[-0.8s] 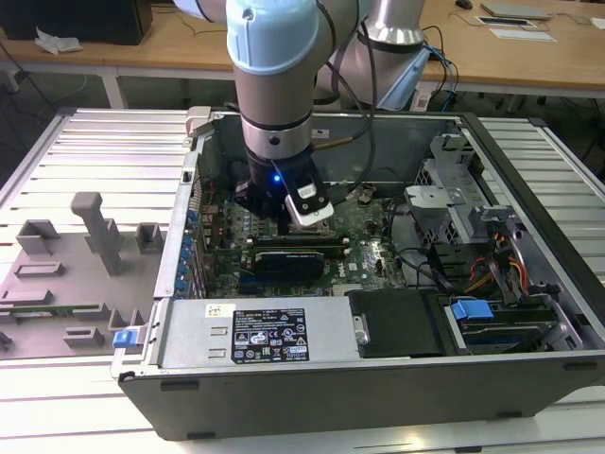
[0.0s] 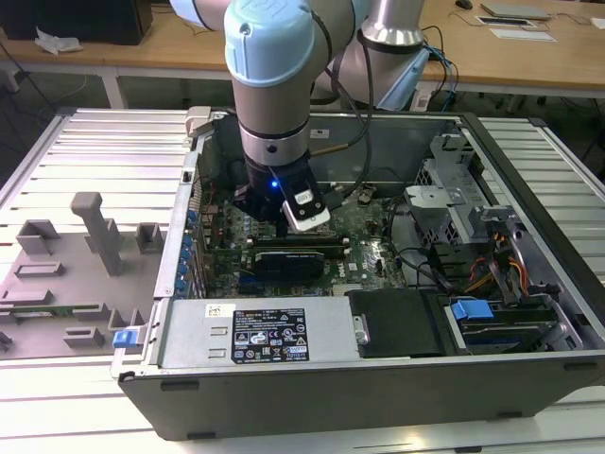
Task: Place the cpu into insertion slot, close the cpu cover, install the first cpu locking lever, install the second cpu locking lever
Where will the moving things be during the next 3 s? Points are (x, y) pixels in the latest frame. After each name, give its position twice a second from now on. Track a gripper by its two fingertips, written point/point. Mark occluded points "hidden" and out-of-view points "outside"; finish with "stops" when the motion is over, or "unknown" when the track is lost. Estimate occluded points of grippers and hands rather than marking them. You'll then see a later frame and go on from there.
gripper: (283, 233)/(283, 233) (280, 234)/(280, 234) (279, 233)/(279, 233) (278, 234)/(278, 234) (278, 229)/(278, 229) (280, 219)/(280, 219) (295, 219)/(294, 219)

